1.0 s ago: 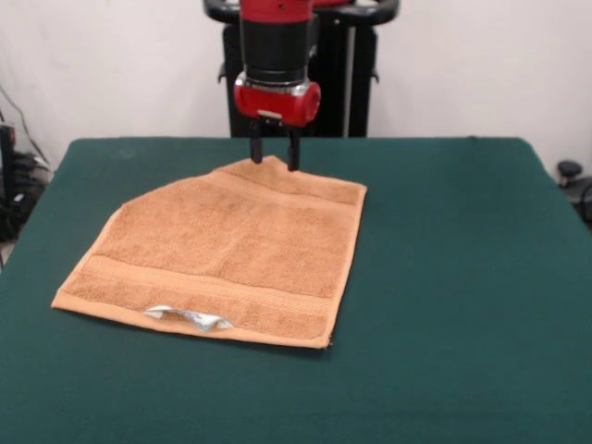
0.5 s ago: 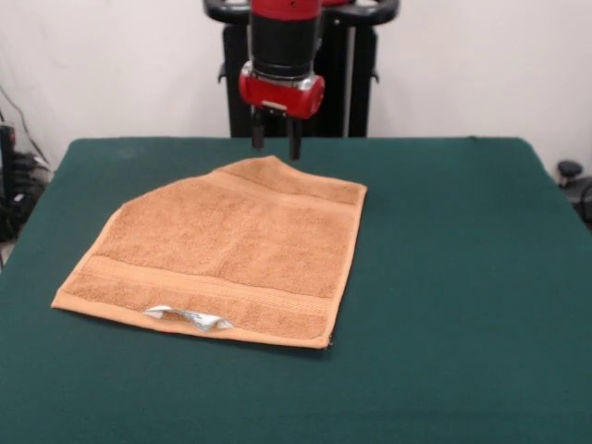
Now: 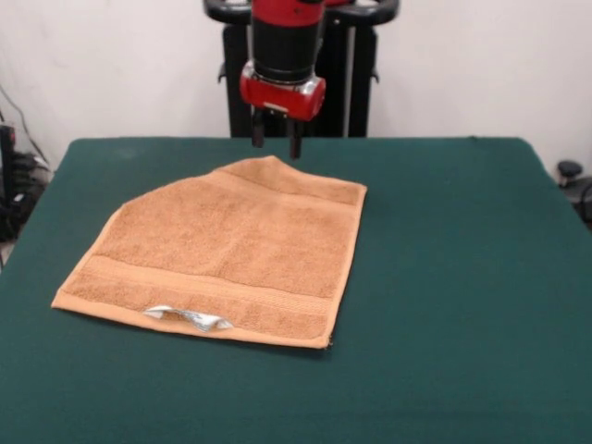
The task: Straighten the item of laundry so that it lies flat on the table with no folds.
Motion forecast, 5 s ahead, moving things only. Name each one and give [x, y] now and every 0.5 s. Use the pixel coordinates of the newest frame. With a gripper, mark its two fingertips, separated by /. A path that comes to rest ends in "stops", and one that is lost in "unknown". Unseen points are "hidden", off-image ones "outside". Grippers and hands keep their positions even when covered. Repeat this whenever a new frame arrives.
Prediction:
gripper: [289, 159]/[262, 151] [273, 203]/[247, 194] [268, 232]/[241, 223] [268, 233]/[240, 222] [267, 235]/[240, 222] [266, 235]/[240, 222] [266, 225]/[238, 212] [268, 145]/[236, 131] [257, 110]/[224, 97] [246, 163]/[215, 149] [233, 218]/[204, 203]

